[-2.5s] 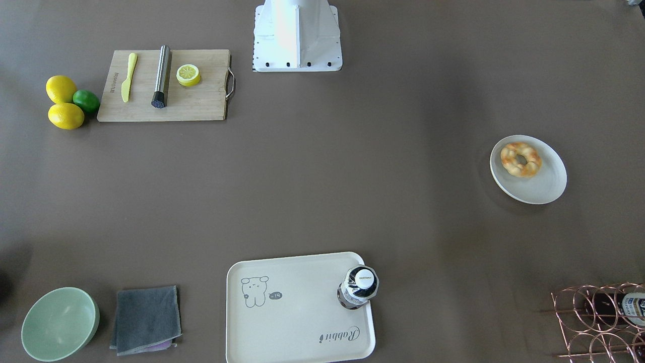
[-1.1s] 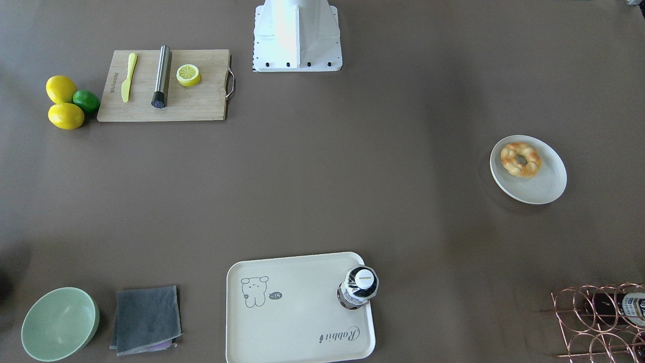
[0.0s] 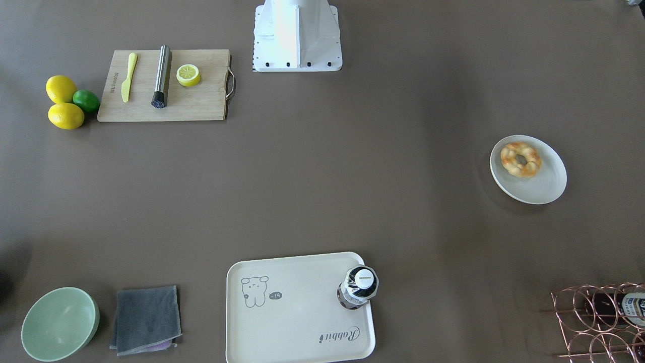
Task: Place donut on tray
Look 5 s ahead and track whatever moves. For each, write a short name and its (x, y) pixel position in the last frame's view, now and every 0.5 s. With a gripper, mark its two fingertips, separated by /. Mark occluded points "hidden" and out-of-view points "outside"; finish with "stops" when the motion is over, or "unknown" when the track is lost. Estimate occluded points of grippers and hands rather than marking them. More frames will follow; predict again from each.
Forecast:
robot's left gripper: outside outside outside outside outside (636, 139)/(603, 136) (601, 171)/(571, 167) (587, 174)/(558, 170) (575, 175)/(555, 172) (564, 175)/(562, 174) (562, 169)/(562, 168)

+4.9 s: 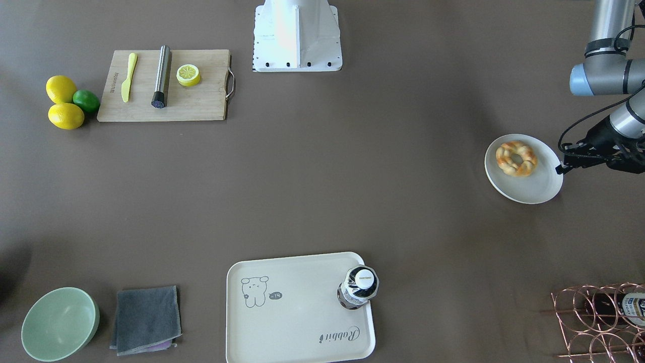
white round plate: (524, 168) (537, 163) (473, 170) (414, 168) (359, 161) (305, 142) (299, 137) (294, 133) (290, 129) (293, 129) (295, 128)
golden twisted donut: (516, 158) (529, 151) (464, 159) (409, 160) (355, 155) (303, 137) (297, 133) (292, 129) (287, 125) stops
robot's left gripper: (558, 169)/(557, 169) (575, 165)/(574, 165) (514, 165)/(514, 165) (441, 163)/(440, 163) (373, 142)/(373, 142) (348, 130)/(347, 130) (338, 125)/(337, 125) (335, 119)/(334, 119) stops
robot's right gripper: outside outside outside (118, 149)/(71, 159) (204, 129)/(160, 139) (249, 115)/(208, 126) (258, 115)/(218, 126) (259, 120)/(219, 131) (264, 125)/(224, 138) (263, 126)/(225, 138) (257, 132)/(234, 138)

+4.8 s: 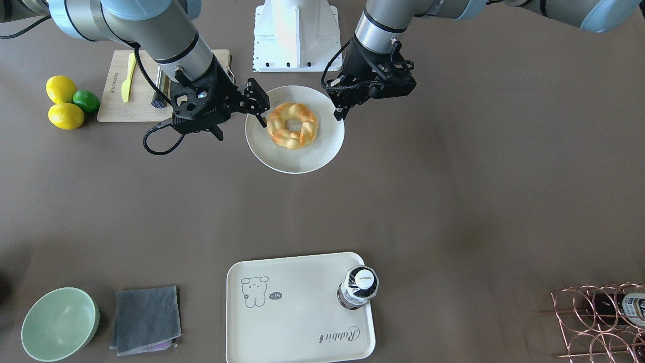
white round plate: (295, 129) (294, 126) (294, 126) (293, 129) (292, 130) (272, 146) (250, 170) (252, 213) (265, 264) (278, 302) (280, 306)
golden twisted donut: (292, 125) (291, 122) (291, 122) (290, 125) (290, 126) (271, 142) (252, 165) (254, 207) (266, 259) (278, 297) (281, 304)
robot's left gripper: (339, 117)/(339, 118) (339, 116)/(338, 116) (339, 116)/(338, 116) (347, 114)/(331, 116) (361, 105)/(327, 108) (418, 103)/(383, 107) (460, 109)/(427, 113) (506, 114)/(473, 120) (642, 126)/(599, 128) outside outside
robot's right gripper: (260, 130)/(230, 138) (249, 135)/(244, 136) (247, 135)/(246, 135) (246, 137)/(244, 137) (242, 139)/(241, 139) (222, 151)/(221, 151) (190, 180)/(189, 179) (203, 245)/(202, 244) (225, 277)/(224, 276) (241, 275)/(240, 274) (239, 286)/(238, 285)

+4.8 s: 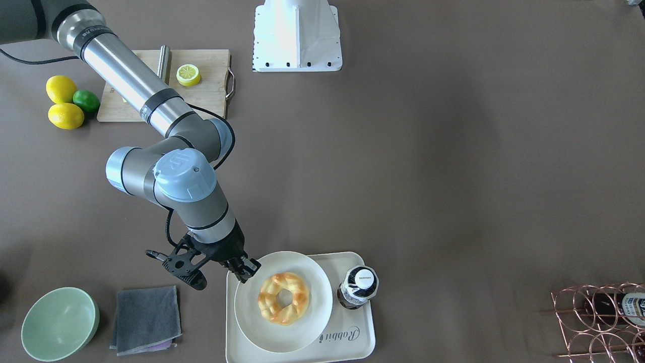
white round plate: (283, 302) (277, 311) (274, 317) stops
golden twisted donut: (283, 298) (279, 310) (276, 317) stops
robot's right gripper: (245, 278)/(244, 278) (237, 291)/(235, 290) (225, 310)/(204, 299) (116, 298)/(73, 287) (9, 198)/outside outside outside outside outside outside outside

